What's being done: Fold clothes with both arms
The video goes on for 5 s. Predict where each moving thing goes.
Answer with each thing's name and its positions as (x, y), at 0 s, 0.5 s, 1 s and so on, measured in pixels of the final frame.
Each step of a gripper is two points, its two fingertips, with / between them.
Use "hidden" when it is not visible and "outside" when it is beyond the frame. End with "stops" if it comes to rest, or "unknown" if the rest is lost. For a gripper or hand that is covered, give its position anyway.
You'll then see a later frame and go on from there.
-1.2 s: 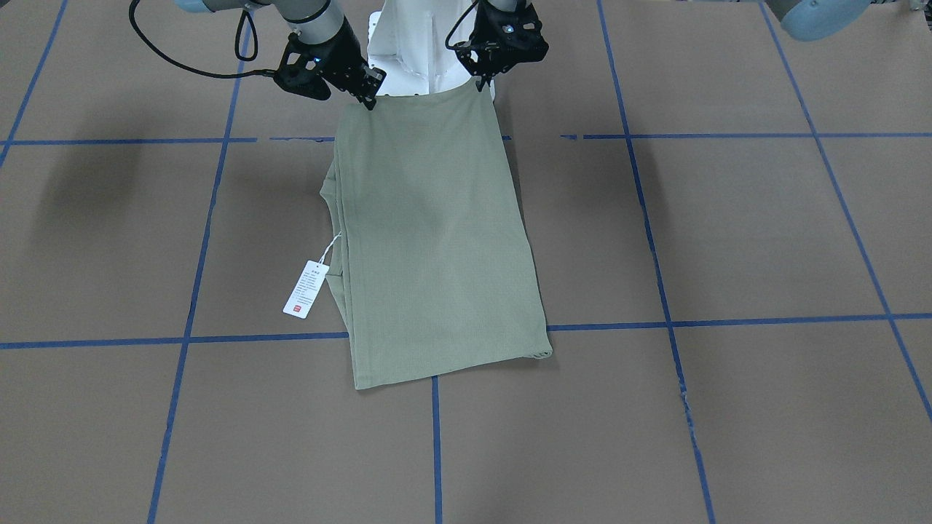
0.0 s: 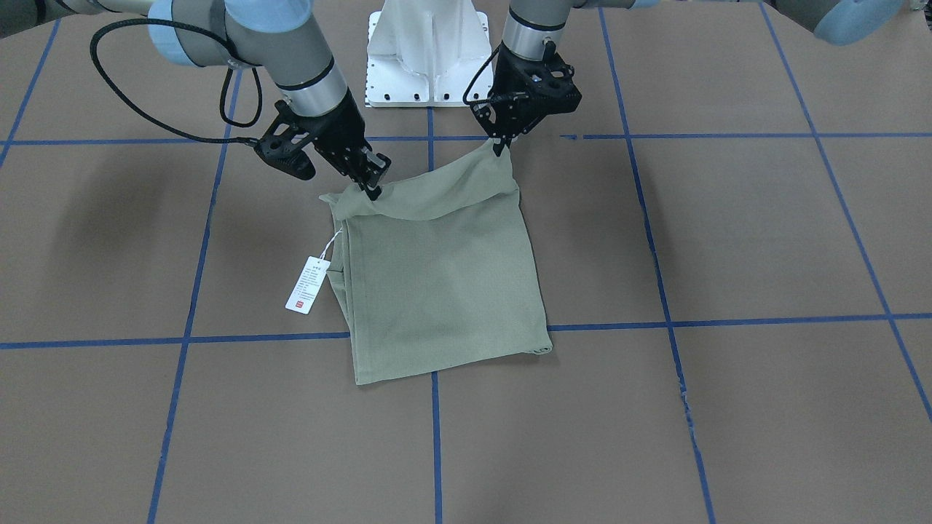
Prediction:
green garment with tag: (437, 271) (439, 287) (439, 294) stops
robot's left gripper: (501, 175)/(498, 175) (508, 231)/(506, 231) (511, 255)/(508, 255) (538, 328)/(525, 332) (635, 373)/(583, 389) (713, 330)/(656, 335) (883, 280)/(812, 272) outside outside outside outside
robot's right gripper: (380, 217)/(378, 216) (389, 258)/(387, 256) (386, 286)/(384, 285) (390, 339)/(380, 332) (362, 393)/(321, 363) (210, 419)/(156, 398) outside outside outside outside outside

